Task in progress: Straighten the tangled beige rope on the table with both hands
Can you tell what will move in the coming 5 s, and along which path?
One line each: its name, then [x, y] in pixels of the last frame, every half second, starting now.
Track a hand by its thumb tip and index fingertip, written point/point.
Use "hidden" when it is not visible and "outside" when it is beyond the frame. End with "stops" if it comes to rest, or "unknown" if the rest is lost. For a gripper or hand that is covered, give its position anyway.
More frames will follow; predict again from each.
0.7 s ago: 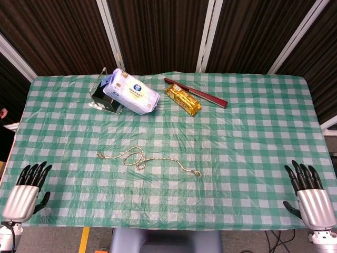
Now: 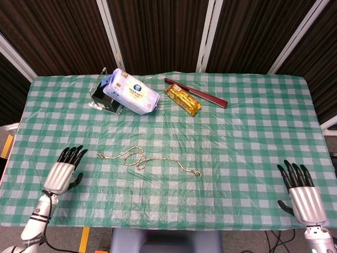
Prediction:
left robot hand: [82, 173]/[87, 150] [96, 165]/[100, 156] [101, 162]/[104, 157] [105, 160]/[106, 157] [104, 160]/[106, 157] [103, 161]/[104, 158] [101, 161]/[103, 158] [100, 160]/[101, 158] [98, 160]/[100, 157] [96, 159]/[97, 156] [91, 157]/[92, 154]
right robot hand: [279, 201]/[278, 165] [279, 199]/[279, 164] [280, 199]/[279, 163] [280, 199]/[280, 163] [273, 196]/[269, 161] [242, 184]/[237, 162] [212, 176]/[208, 166] [196, 175]/[193, 169] [196, 173]/[193, 169] [201, 170]/[199, 166] [217, 164]/[215, 161]

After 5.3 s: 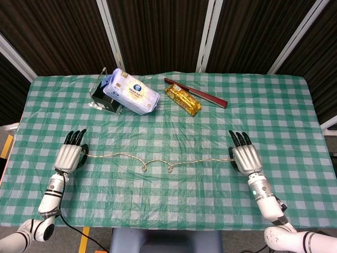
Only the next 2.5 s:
beige rope: [157, 161] [171, 160] [177, 161] [176, 164] stops
left robot hand: [86, 156]/[87, 153] [78, 157]/[79, 154] [79, 158]/[81, 155] [82, 160]/[83, 158] [82, 161]/[85, 144] [71, 168]/[74, 143]
right robot hand: [232, 161]/[231, 158] [264, 164]/[264, 160] [273, 166]/[273, 162] [269, 168]/[269, 164] [270, 170]/[267, 152] [281, 174]/[281, 147]

